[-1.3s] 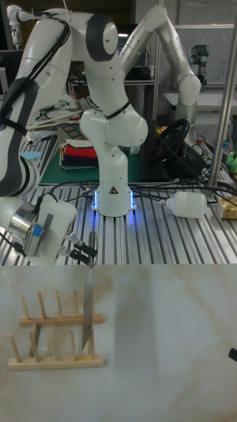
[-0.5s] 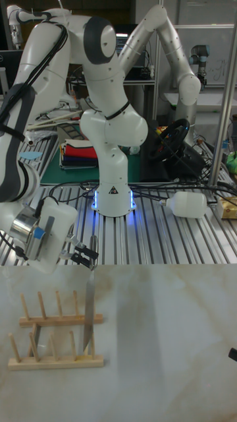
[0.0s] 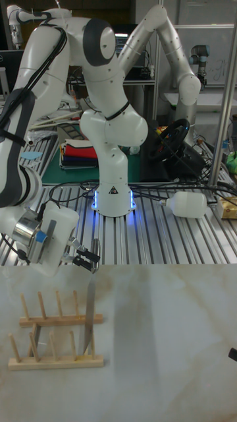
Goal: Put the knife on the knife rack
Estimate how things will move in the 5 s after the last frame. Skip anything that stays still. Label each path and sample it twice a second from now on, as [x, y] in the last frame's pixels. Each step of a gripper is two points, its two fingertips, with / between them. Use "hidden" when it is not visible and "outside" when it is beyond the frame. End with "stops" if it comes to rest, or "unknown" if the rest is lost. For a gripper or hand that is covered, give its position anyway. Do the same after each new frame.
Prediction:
stainless steel kitchen knife: [91, 297] [90, 299] [89, 301] [88, 304] [88, 305] [88, 306] [88, 308] [88, 309] [88, 309] stops
robot gripper with black fingertips: [94, 268]/[99, 260] [92, 271]/[98, 262] [91, 273]/[96, 265] [90, 276]/[95, 267] [90, 277]/[95, 269] [90, 278]/[95, 270] [90, 280]/[95, 272] [90, 281]/[95, 273] [90, 281]/[95, 274] stops

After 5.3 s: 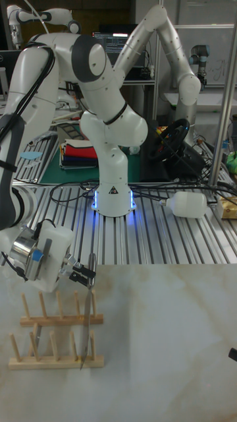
robot gripper with black fingertips: [89, 283]/[94, 276] [88, 285]/[95, 275] [87, 286]/[96, 274] [86, 287]/[96, 271] [85, 288]/[97, 267] [83, 288]/[96, 265] [80, 288]/[94, 264] [75, 283]/[90, 260] [68, 277]/[86, 254] [67, 271]/[88, 249] [76, 265]/[101, 246]

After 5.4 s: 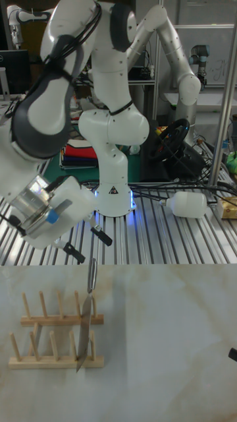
robot gripper with black fingertips: [83, 261]/[110, 244] [87, 247]/[119, 236] [91, 235]/[127, 228] [92, 224]/[131, 222] [94, 214]/[135, 215] [99, 213]/[131, 214] [106, 213]/[125, 214] [113, 212]/[120, 213] [113, 213]/[118, 213] [111, 215]/[116, 215] [112, 213]/[116, 213]

